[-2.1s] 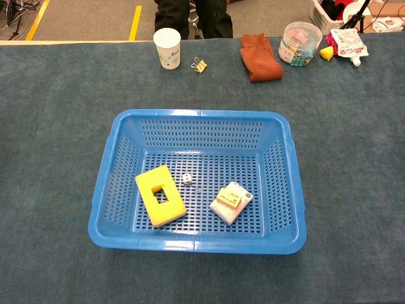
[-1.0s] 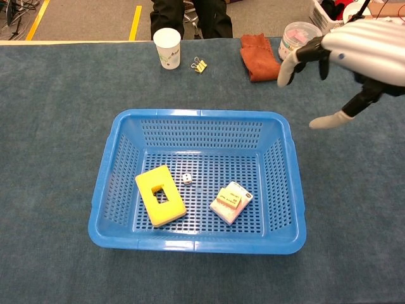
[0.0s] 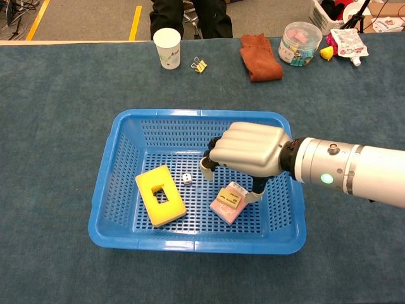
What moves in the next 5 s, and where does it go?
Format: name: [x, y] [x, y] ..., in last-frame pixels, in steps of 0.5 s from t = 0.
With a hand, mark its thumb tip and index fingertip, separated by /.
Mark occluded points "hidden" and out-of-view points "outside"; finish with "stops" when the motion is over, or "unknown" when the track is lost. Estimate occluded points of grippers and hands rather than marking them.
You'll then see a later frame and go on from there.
small yellow eraser: [229, 198] [229, 198] [227, 198] [227, 196] [221, 187] [258, 136] [327, 83] [313, 112] [274, 156] stops
robot hand: [247, 199]/[209, 178] [242, 204]/[207, 186] [237, 208]/[206, 191] [237, 206]/[215, 191] [232, 198]/[210, 182] [264, 150]/[247, 128] [328, 98]/[319, 72] [325, 118]/[310, 90] [309, 116]/[280, 70] [258, 143]/[229, 115] [228, 174]/[206, 153]

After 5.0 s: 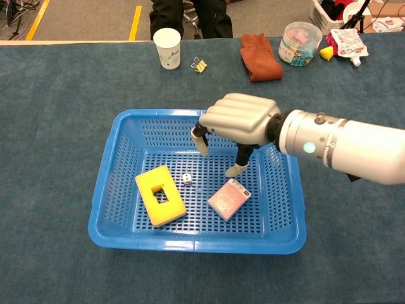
white die: [187, 179] [187, 179] [187, 179] [187, 179] [187, 179] [188, 180] [188, 173] [211, 133] [279, 83] [277, 110] hidden
robot hand: [228, 174]/[206, 153] [207, 182]/[190, 167] [198, 182]/[185, 170] [196, 183]/[183, 172] [195, 184]/[181, 174] [194, 185]/[183, 176] [194, 178]/[183, 169] [216, 138]/[207, 128] [284, 88]/[277, 73] [290, 101]/[277, 80] [333, 82]/[314, 33]

